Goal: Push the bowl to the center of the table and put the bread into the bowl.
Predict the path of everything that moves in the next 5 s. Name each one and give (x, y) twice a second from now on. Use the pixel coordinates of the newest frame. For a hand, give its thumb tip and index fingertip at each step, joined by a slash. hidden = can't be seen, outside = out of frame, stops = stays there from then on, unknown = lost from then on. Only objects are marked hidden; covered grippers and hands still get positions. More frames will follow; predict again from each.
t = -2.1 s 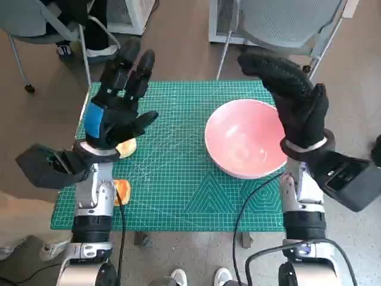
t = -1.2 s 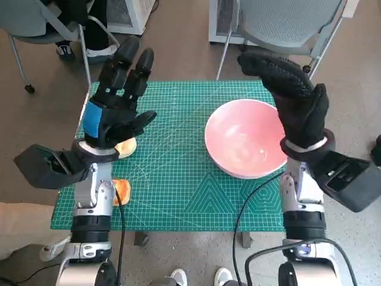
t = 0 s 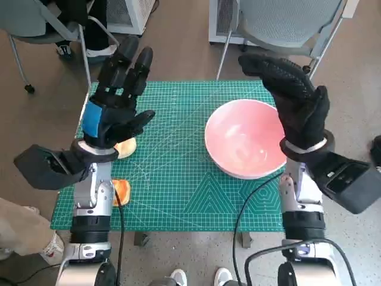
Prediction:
pink bowl: (249, 139) (249, 139) (249, 139) (249, 139) (249, 139) (249, 139) (249, 139) (249, 139) (247, 139) (236, 141) (225, 145)
hand on the left: (154, 112)/(148, 48) (142, 111)/(137, 41) (141, 113)/(135, 42) (141, 113)/(136, 45) (142, 114)/(137, 47) (142, 114)/(137, 49) (140, 114)/(135, 49) (138, 114)/(133, 49) (138, 114)/(133, 49) (138, 114)/(133, 49) (136, 114)/(130, 49)
hand on the right: (322, 87)/(240, 59) (324, 86)/(242, 57) (345, 75)/(263, 50) (347, 75)/(284, 59) (350, 74)/(304, 67) (348, 82)/(316, 81) (340, 97)/(312, 98) (333, 102)/(305, 103) (320, 101)/(293, 102) (310, 99)/(283, 99) (295, 94)/(269, 95)

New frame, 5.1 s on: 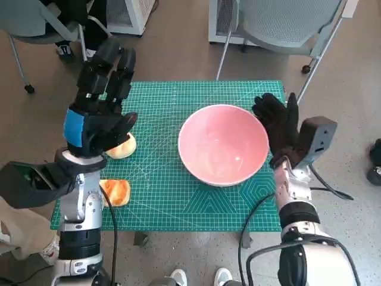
pink bowl: (223, 145) (214, 149) (205, 151) (201, 153) stops
hand on the left: (136, 114)/(130, 49) (131, 116)/(124, 50) (127, 117)/(120, 50) (126, 116)/(116, 51) (126, 118)/(115, 53) (131, 130)/(123, 57) (137, 142)/(130, 62) (138, 156)/(133, 71) (121, 179)/(118, 98) (103, 202)/(102, 125) (105, 211)/(116, 146)
hand on the right: (292, 93)/(267, 94) (279, 90)/(253, 92) (267, 87)/(242, 89) (265, 80)/(238, 83) (279, 65)/(246, 65) (289, 69)/(240, 62) (298, 73)/(234, 59) (306, 76)/(230, 57) (306, 73)/(230, 58) (307, 70)/(230, 58) (308, 69)/(231, 58)

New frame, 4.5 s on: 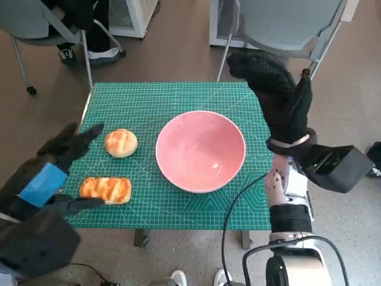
long bread loaf: (105, 192) (105, 192) (105, 192) (105, 192) (105, 192) hidden hidden (107, 184) (106, 184) (104, 186) (103, 184)
hand on the left: (103, 202)/(102, 125) (105, 211)/(116, 146) (108, 212)/(121, 153) (111, 210)/(123, 156) (114, 208)/(125, 159) (116, 207)/(124, 163) (118, 206)/(125, 166) stops
hand on the right: (307, 70)/(230, 58) (308, 69)/(231, 58) (311, 72)/(234, 59) (315, 74)/(238, 59) (319, 77)/(242, 60) (323, 78)/(244, 61) (325, 78)/(246, 61) (327, 79)/(247, 61) (325, 80)/(245, 62) (320, 80)/(242, 63) (316, 81)/(238, 64)

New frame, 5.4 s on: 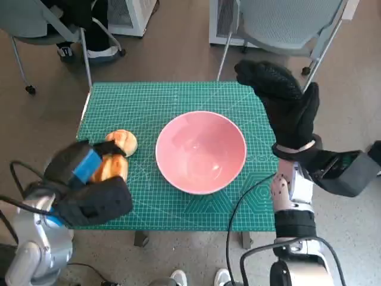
long bread loaf: (102, 170) (113, 138) (154, 126) (188, 123) (205, 125) hidden (201, 160) stops
hand on the left: (119, 191)/(125, 153) (128, 161)/(136, 117) (159, 145)/(178, 108) (193, 142)/(212, 110) (209, 143)/(226, 113) (211, 148)/(233, 117) (207, 143)/(228, 111) (199, 140)/(224, 97) (171, 131)/(195, 80) (125, 129)/(151, 65) (118, 135)/(139, 72)
hand on the right: (314, 83)/(238, 66) (314, 83)/(238, 66) (318, 87)/(242, 67) (320, 89)/(245, 66) (321, 88)/(246, 65) (322, 88)/(248, 65) (326, 87)/(252, 64) (326, 87)/(251, 64) (326, 87)/(252, 63) (325, 86)/(251, 63) (323, 86)/(249, 63)

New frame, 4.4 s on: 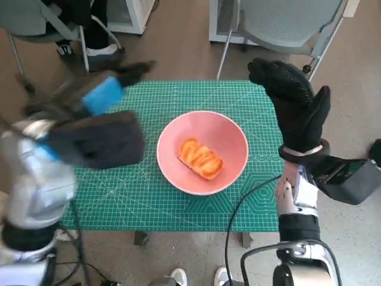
hand on the left: (126, 128)/(154, 64) (119, 134)/(142, 71) (112, 140)/(130, 78) (115, 145)/(125, 94) (118, 150)/(122, 102) (118, 153)/(121, 107) (121, 156)/(124, 112) (123, 160)/(128, 117) (128, 161)/(134, 118) (130, 161)/(136, 119) (127, 161)/(134, 123)
hand on the right: (326, 86)/(251, 63) (323, 86)/(249, 63) (321, 86)/(247, 63) (322, 86)/(247, 63) (323, 85)/(248, 63) (325, 85)/(250, 63) (326, 86)/(251, 63) (327, 86)/(252, 63) (333, 87)/(257, 62) (341, 88)/(263, 62) (341, 89)/(262, 63)

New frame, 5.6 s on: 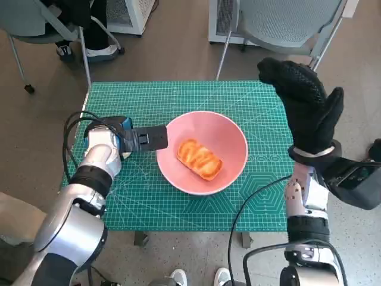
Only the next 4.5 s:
round bread bun: (118, 144) hidden hidden hidden (129, 102) (154, 108) (186, 125) (202, 136) (206, 142) (210, 149)
hand on the left: (123, 159)/(131, 128) (121, 151)/(132, 118) (120, 142)/(133, 109) (122, 133)/(139, 101) (130, 122)/(150, 95) (153, 130)/(175, 100) (184, 146)/(207, 120) (197, 152)/(225, 126) (200, 154)/(230, 118) (202, 155)/(235, 110)
hand on the right: (339, 88)/(261, 63) (335, 87)/(257, 63) (331, 86)/(254, 63) (329, 85)/(252, 63) (329, 85)/(251, 61) (328, 85)/(251, 62) (332, 85)/(254, 61) (336, 85)/(257, 61) (334, 87)/(258, 63) (333, 90)/(258, 65)

